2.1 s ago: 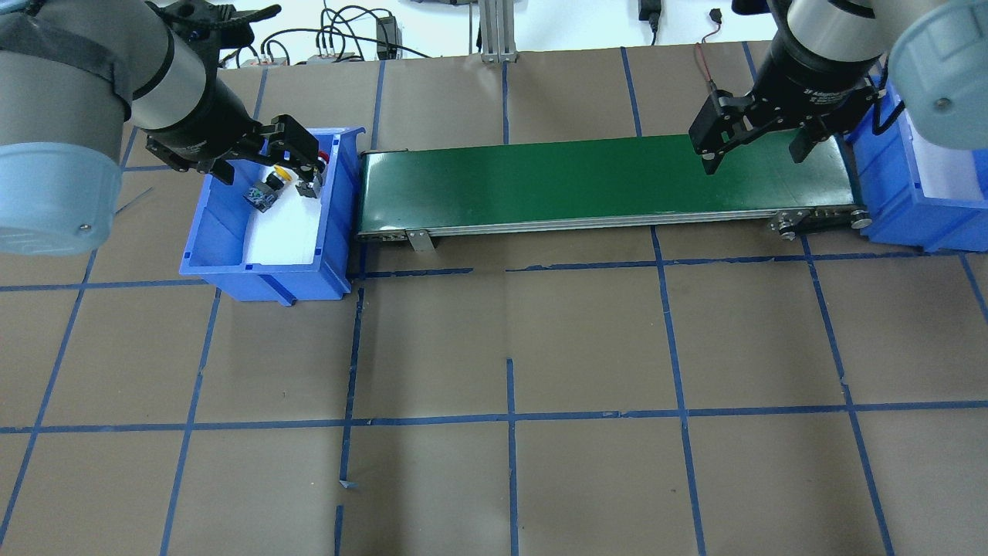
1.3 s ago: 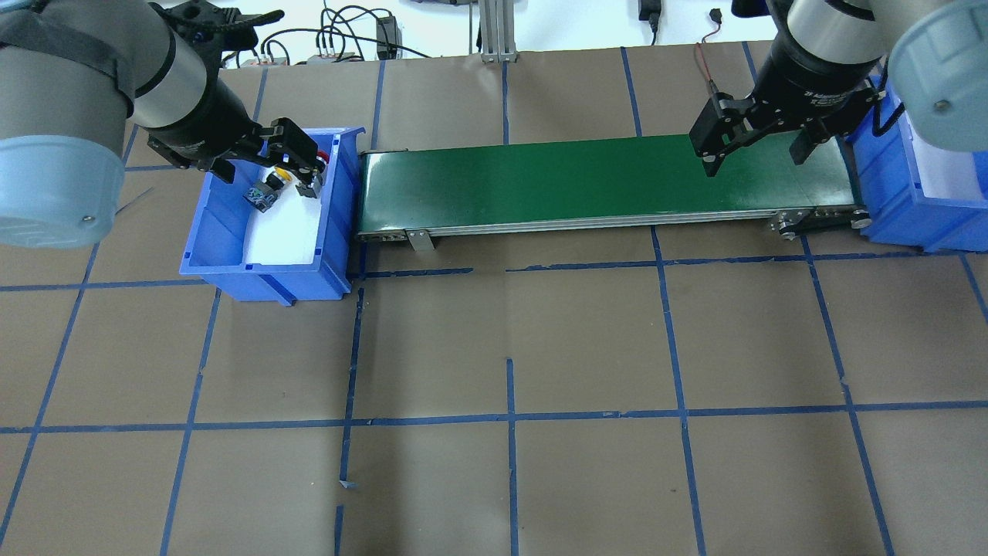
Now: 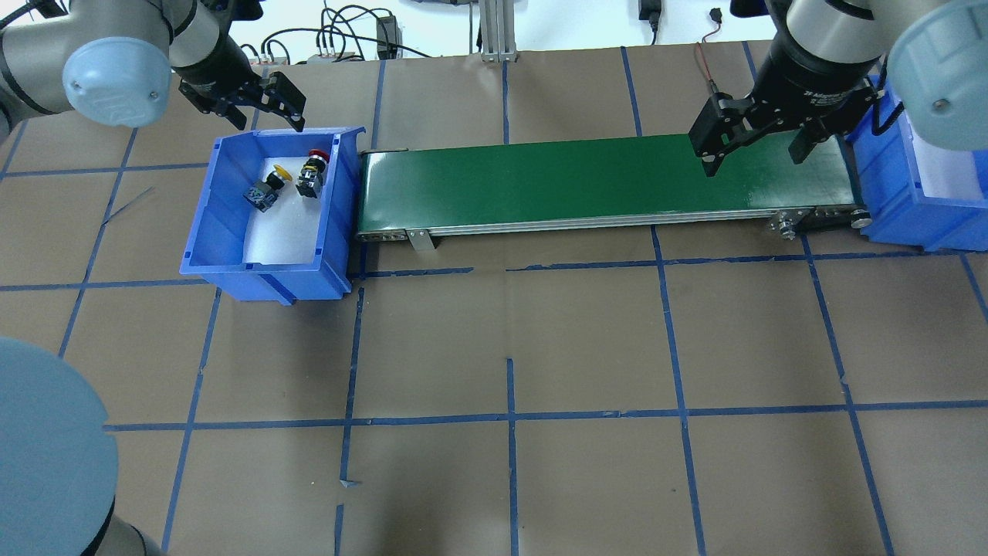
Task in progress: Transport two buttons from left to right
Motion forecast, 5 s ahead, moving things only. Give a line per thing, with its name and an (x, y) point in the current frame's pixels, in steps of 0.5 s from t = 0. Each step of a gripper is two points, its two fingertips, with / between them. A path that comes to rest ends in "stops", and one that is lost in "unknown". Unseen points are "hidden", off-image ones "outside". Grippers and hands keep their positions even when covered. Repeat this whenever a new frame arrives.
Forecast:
red-capped push button: (312, 173) (312, 173) (312, 173) (312, 173) (312, 173) (312, 173) (312, 173) (312, 173) (308, 167) (286, 140) (287, 124)
robot's left gripper: (246, 127)/(300, 128) (251, 138)/(301, 140) (262, 153)/(310, 155) (269, 164)/(314, 166) (276, 175)/(318, 176) (285, 183)/(324, 183) (288, 184)/(325, 185) (293, 186)/(321, 186) (298, 183)/(315, 184) (264, 152)/(284, 153) (266, 144)/(289, 143)

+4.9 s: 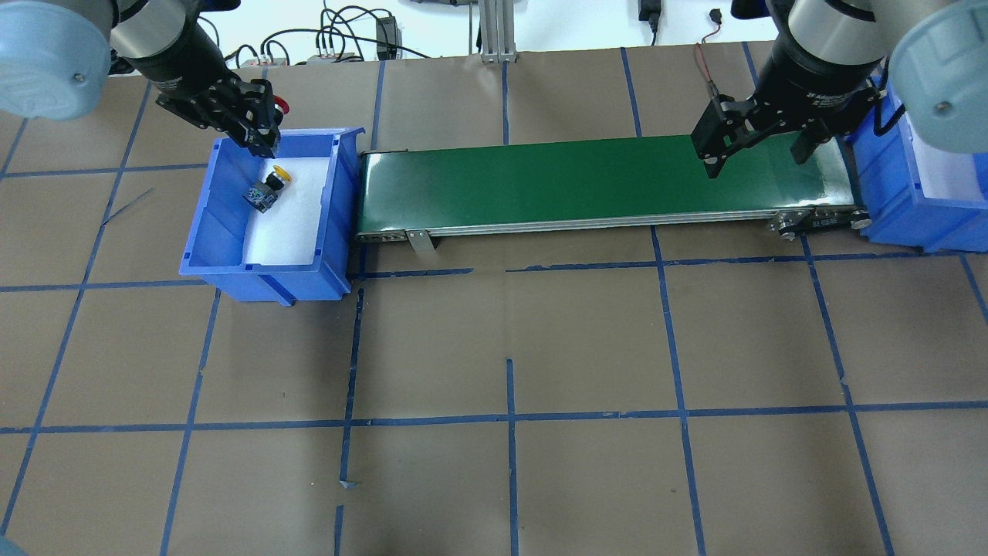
red-capped push button: (269, 124) (338, 125) (383, 136) (408, 177) (417, 179) (426, 179) (435, 178) (443, 178) (451, 178) (459, 178) (468, 178)
robot's left gripper: (253, 144)/(275, 144) (324, 143)/(347, 140) (371, 149)/(391, 148) (378, 156)/(398, 155) (362, 148)/(398, 145) (293, 136)/(348, 134) (261, 148)/(313, 152) (252, 154)/(297, 170) (257, 162)/(291, 176) (261, 170)/(287, 181) (264, 172)/(290, 183)

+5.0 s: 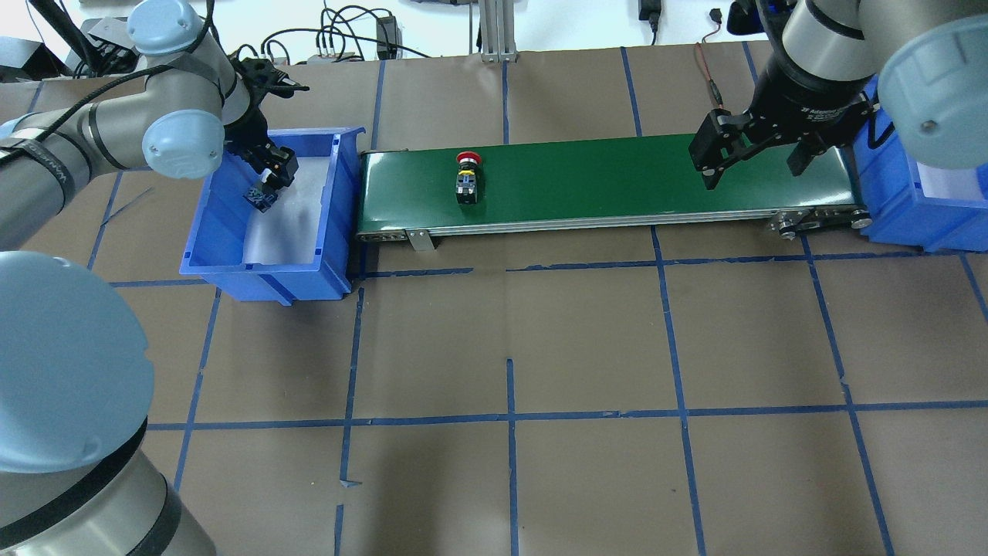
red-capped push button: (468, 178) (475, 176) (484, 176) (491, 176) (499, 175) (506, 175) (515, 175) (523, 175) (532, 175) (540, 173) (548, 174)
robot's left gripper: (264, 172)/(290, 183) (266, 172)/(292, 183) (269, 173)/(294, 184) (271, 174)/(296, 185) (277, 175)/(291, 181) (272, 162)/(279, 165) (266, 161)/(284, 169) (264, 164)/(292, 177) (258, 163)/(286, 176) (256, 164)/(285, 177) (248, 166)/(277, 178)
robot's right gripper: (710, 183)/(788, 171) (710, 183)/(789, 171) (706, 183)/(784, 171) (705, 183)/(784, 174) (683, 179)/(759, 174) (636, 170)/(705, 163) (574, 168)/(635, 160) (536, 177)/(593, 167) (528, 179)/(584, 171) (527, 184)/(582, 179) (534, 188)/(580, 183)

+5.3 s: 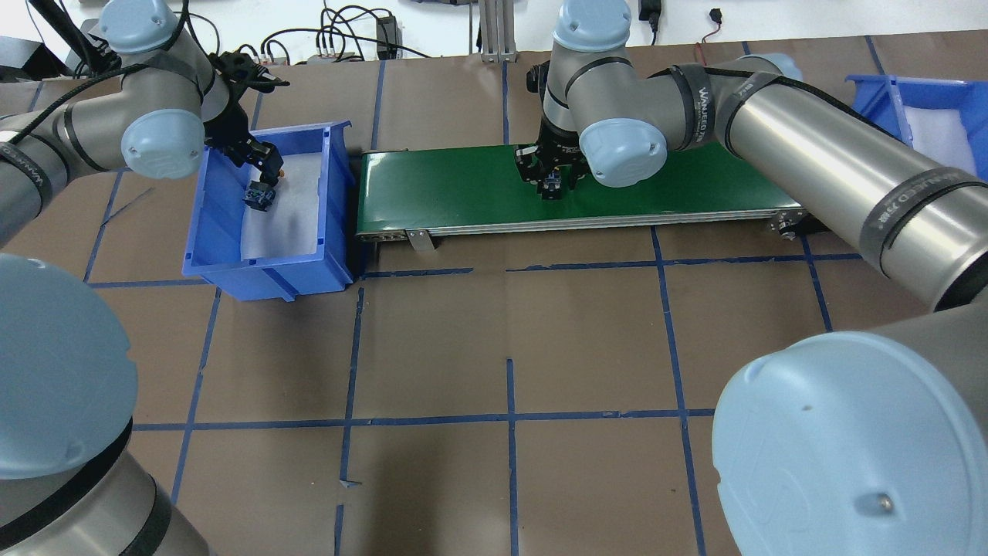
red-capped push button: (553, 175) (614, 145) (700, 106) (889, 117) (969, 138) (974, 151) (958, 160) (946, 166) (943, 170) stops
yellow-capped push button: (262, 187) (262, 187) (262, 187) (262, 187) (262, 187) (264, 181) (266, 171) (272, 163) (286, 162) (294, 164) (296, 164)
robot's left gripper: (245, 166)/(275, 178) (250, 166)/(283, 179) (253, 167)/(283, 179) (259, 168)/(289, 181) (261, 170)/(290, 183) (264, 172)/(289, 182) (264, 163)/(283, 171) (272, 143)/(291, 153) (291, 144)/(310, 154) stops
robot's right gripper: (540, 189)/(571, 186) (567, 165)/(586, 161) (694, 125)/(715, 119) (900, 132)/(922, 126) outside (977, 162)/outside (963, 168)/(984, 164) (950, 182)/(970, 178) stops

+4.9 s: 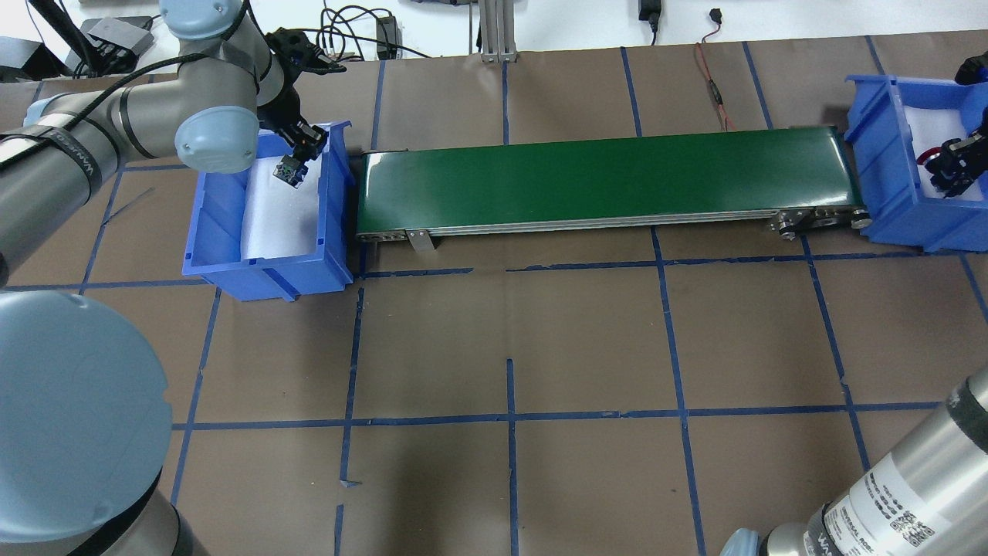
yellow-capped push button: (295, 164) (298, 164) (295, 161) (269, 140) (310, 151) (356, 164) (402, 178) (417, 184) (426, 181) (433, 181) (442, 180)
robot's left gripper: (297, 145)/(316, 156) (300, 145)/(319, 156) (297, 142)/(316, 153) (271, 122)/(292, 133) (280, 108)/(302, 121) (365, 130)/(386, 143) (403, 157)/(422, 171) (374, 129)/(415, 159) (308, 94)/(363, 123) (225, 134)/(291, 158) (183, 153)/(254, 173)
robot's right gripper: (946, 186)/(966, 182) (944, 187)/(966, 183) (967, 161)/outside (974, 96)/outside (872, 42)/(902, 34) (778, 23)/(818, 17) (715, 35)/(772, 30) (700, 130)/(768, 123) (691, 165)/(760, 156) (626, 159)/(685, 148) (539, 160)/(591, 144)

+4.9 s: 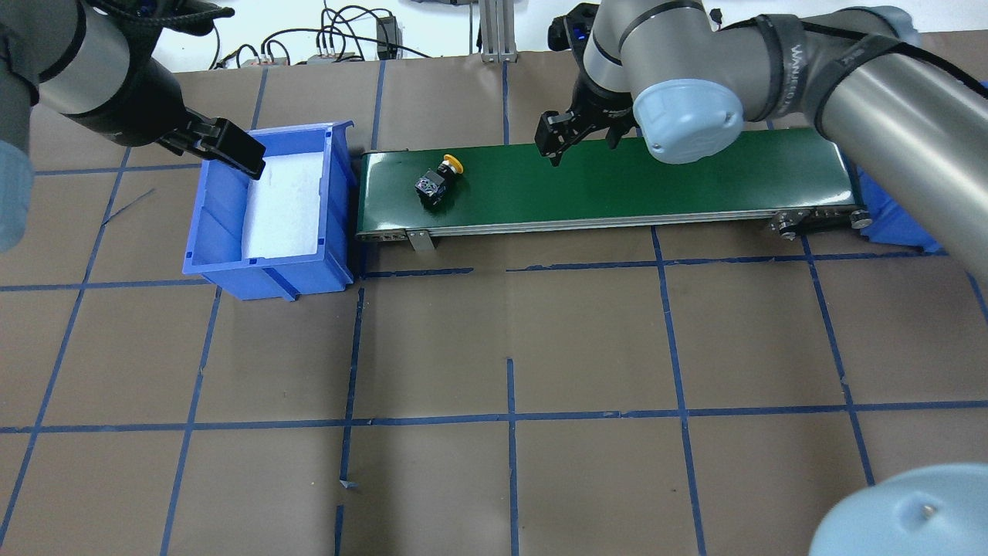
yellow-capped push button: (440, 181) (447, 179) (454, 179) (463, 178) (472, 177) (480, 177) (488, 176) (497, 176) (505, 175) (514, 175) (519, 175)
robot's left gripper: (191, 152)/(261, 173) (177, 159)/(248, 178) (169, 157)/(242, 175) (170, 165)/(242, 183) (174, 176)/(243, 191) (182, 174)/(251, 189) (198, 173)/(264, 187) stops
robot's right gripper: (556, 161)/(609, 146) (523, 163)/(574, 145) (521, 165)/(575, 154) (518, 161)/(574, 165) (517, 162)/(572, 168) (515, 161)/(567, 173) (512, 159)/(560, 177) (508, 157)/(555, 175) (502, 159)/(549, 177) (497, 162)/(542, 179) (496, 166)/(538, 182)

